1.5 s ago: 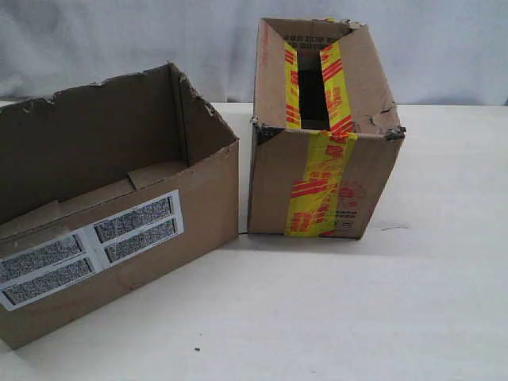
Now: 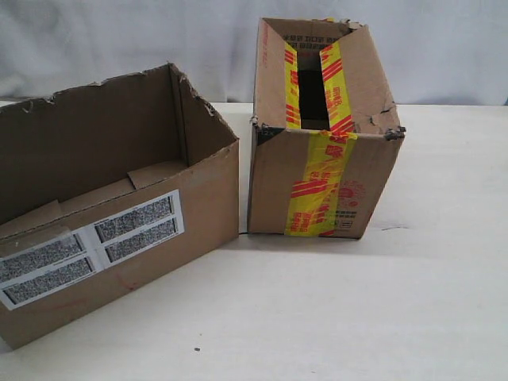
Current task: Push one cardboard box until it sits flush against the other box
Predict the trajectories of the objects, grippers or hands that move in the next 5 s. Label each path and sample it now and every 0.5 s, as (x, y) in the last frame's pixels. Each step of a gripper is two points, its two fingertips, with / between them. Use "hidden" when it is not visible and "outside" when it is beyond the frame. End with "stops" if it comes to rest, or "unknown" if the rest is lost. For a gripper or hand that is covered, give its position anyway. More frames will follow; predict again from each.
open plain cardboard box: (103, 198) (117, 197) (130, 196) (144, 194) (149, 181) (173, 154) (182, 135) stops
cardboard box with yellow tape: (320, 130) (326, 130) (332, 130) (337, 129) (337, 129) (337, 129) (337, 129) (337, 129) (337, 129) (335, 127) (332, 122)
robot's left gripper: outside outside (37, 266)/(37, 266) (87, 286)/(87, 286) (154, 267)/(154, 267) (243, 208)/(243, 208) (233, 173)/(233, 173) (282, 177)/(282, 177) (316, 153)/(316, 153) (373, 173)/(373, 173) (325, 170)/(325, 170)

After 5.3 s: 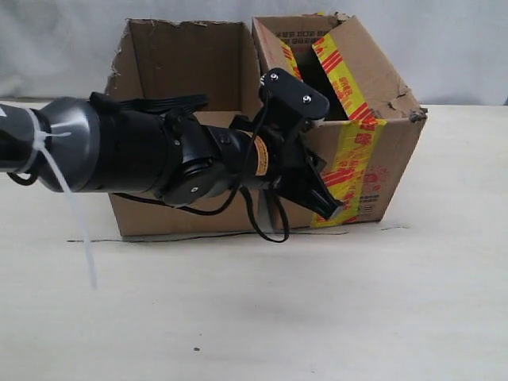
robot's left gripper: (322, 165)/(322, 165) (101, 50)/(101, 50) (66, 109)/(66, 109) (98, 93)/(98, 93) (3, 16)/(3, 16) outside outside outside stops

